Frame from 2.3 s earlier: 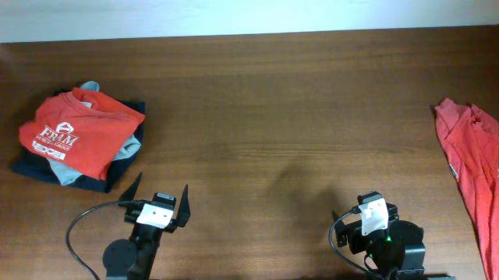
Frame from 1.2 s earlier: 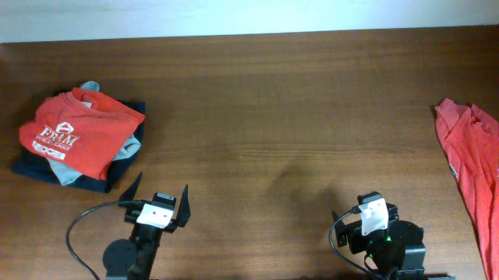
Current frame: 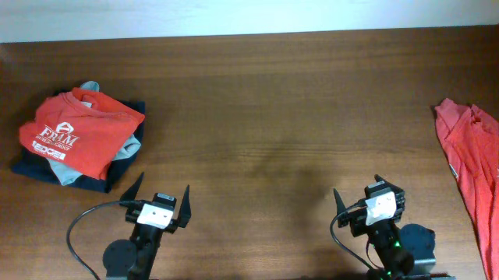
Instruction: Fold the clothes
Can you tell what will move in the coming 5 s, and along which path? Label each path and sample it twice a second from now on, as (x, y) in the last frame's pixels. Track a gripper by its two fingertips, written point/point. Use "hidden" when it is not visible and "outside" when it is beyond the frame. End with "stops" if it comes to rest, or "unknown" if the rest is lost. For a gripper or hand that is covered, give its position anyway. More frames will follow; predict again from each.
red t-shirt: (479, 179) (479, 179) (479, 179) (479, 179) (479, 179) (479, 179) (479, 179) (416, 163) (330, 146) (298, 146) (290, 151)
robot's left gripper: (144, 174)/(186, 186) (137, 170)/(181, 180) (125, 111)/(172, 123) (142, 103)/(185, 115) (143, 103)/(186, 116) (143, 103)/(186, 116) (143, 103)/(186, 116) (140, 99)/(184, 112) (115, 100)/(163, 108) (116, 102)/(164, 110) (175, 122)/(203, 129)
robot's right gripper: (335, 190)/(374, 176) (329, 189)/(365, 174) (339, 154)/(378, 150) (388, 106)/(424, 123) (452, 127)/(472, 148) (449, 130)/(461, 143) (452, 137)/(452, 138) (394, 76)/(394, 76) (228, 135)/(229, 135) (241, 130)/(269, 120) (287, 95)/(311, 94)

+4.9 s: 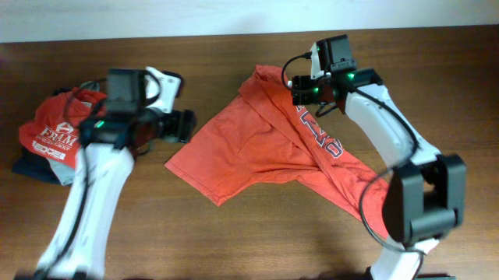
red t-shirt: (290, 151) (290, 151) (290, 151) (290, 150) (299, 141) (306, 135) (307, 135) (308, 134) (312, 135) (317, 135) (321, 135)
robot's left gripper: (165, 115)/(196, 123) (189, 146)/(207, 149) (192, 154)/(207, 156) (191, 154)/(207, 156) (191, 154)/(207, 156) (191, 154)/(207, 156) (191, 154)/(207, 156) (191, 152)/(205, 155) (190, 152)/(204, 155) (189, 151)/(203, 154) (183, 151)/(197, 153)
robot's right gripper: (291, 92)/(316, 91) (285, 101)/(300, 100) (289, 104)/(296, 103) (294, 110)/(294, 110) (377, 34)/(384, 35) (372, 88)/(396, 97) (345, 149)/(367, 154) (401, 131)/(402, 132) (454, 107)/(489, 127) (398, 134)/(422, 145) (379, 153)/(390, 158)

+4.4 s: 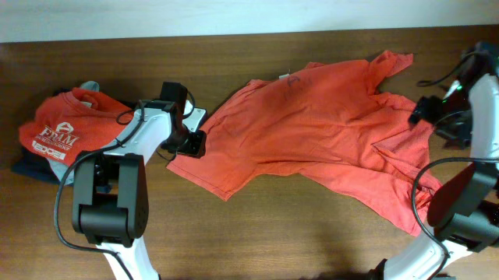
red t-shirt: (316, 135) (321, 135) (342, 135) (385, 136) (390, 136) (390, 136) (382, 138) (319, 143) (281, 145) stops
robot's left gripper: (190, 152)/(204, 154) (183, 151)/(197, 153) (183, 150)/(197, 152) (188, 149)/(204, 151) (261, 161)/(275, 176) (297, 161)/(311, 178) (303, 174)/(303, 174) (175, 116)/(175, 116) (169, 119)/(169, 119) stops
robot's right gripper: (407, 130)/(438, 146) (371, 151)/(388, 158) (430, 153)/(431, 154) (469, 130)/(494, 153) (442, 127)/(463, 153) (435, 125)/(454, 152) (433, 129)/(451, 155) (418, 125)/(440, 148) (351, 129)/(378, 136) (347, 137)/(350, 137) (416, 133)/(416, 133)

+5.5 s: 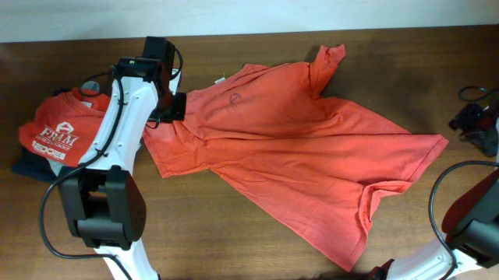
red t-shirt: (288, 145) (288, 145) (289, 144) (290, 143) (290, 143) (290, 143) (277, 136) (256, 125) (256, 125) (290, 124) (290, 124)
robot's left gripper: (169, 119)/(169, 119) (169, 119)/(169, 119) (169, 118)/(170, 118) (169, 118)/(170, 118) (188, 95)/(195, 98) (249, 81)/(250, 82) (250, 91)/(250, 91) (181, 76)/(181, 76) (180, 78)/(180, 78) (180, 71)/(184, 72) (172, 65)/(181, 68)
robot's right gripper: (454, 129)/(478, 147) (360, 86)/(382, 92) (326, 99)/(336, 97) (364, 73)/(376, 73) (355, 99)/(370, 101) (356, 107)/(363, 110) (348, 124)/(349, 124) (349, 132)/(351, 132) (351, 122)/(351, 122) (416, 119)/(417, 119) (401, 91)/(407, 94)

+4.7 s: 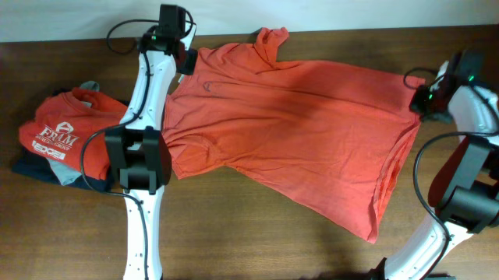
red t-shirt: (290, 124) (290, 124) (290, 124) (290, 124) (290, 124) (289, 127) (287, 132) (286, 134) (287, 135) (285, 140) (284, 138)
robot's left gripper: (174, 60)/(189, 64) (161, 64)/(171, 67) (142, 115)/(160, 119) (182, 167)/(199, 167) (188, 171)/(188, 171) (188, 201)/(188, 201) (177, 197)/(177, 197) (177, 195)/(177, 195) (177, 195)/(177, 195) (175, 206)/(175, 206) (174, 196)/(174, 196)
robot's right gripper: (416, 106)/(419, 107) (405, 90)/(411, 93) (387, 134)/(408, 139) (346, 182)/(373, 194) (342, 195)/(369, 209) (341, 215)/(367, 234) (349, 228)/(364, 240) (342, 237)/(359, 252) (355, 245)/(356, 245) (381, 221)/(381, 221) (382, 205)/(383, 205)

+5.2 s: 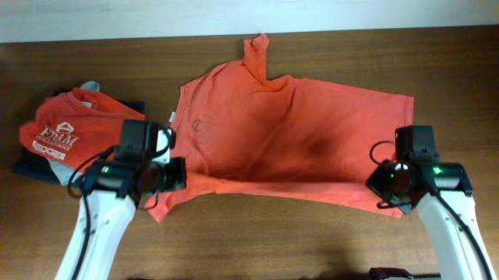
robot's left gripper: (179, 176)/(179, 176) (189, 141)/(189, 141) (174, 136)/(196, 138) (181, 151)/(196, 155) (188, 144)/(188, 144) (202, 121)/(202, 121) (193, 110)/(211, 119) (198, 123)/(209, 130) (203, 153)/(203, 153) (201, 135)/(201, 135) (193, 109)/(194, 110)
robot's right gripper: (380, 188)/(381, 188) (370, 170)/(371, 171) (363, 162)/(382, 177) (361, 165)/(382, 180) (361, 165)/(381, 180) (361, 165)/(381, 180) (361, 164)/(381, 179) (358, 167)/(381, 182) stops

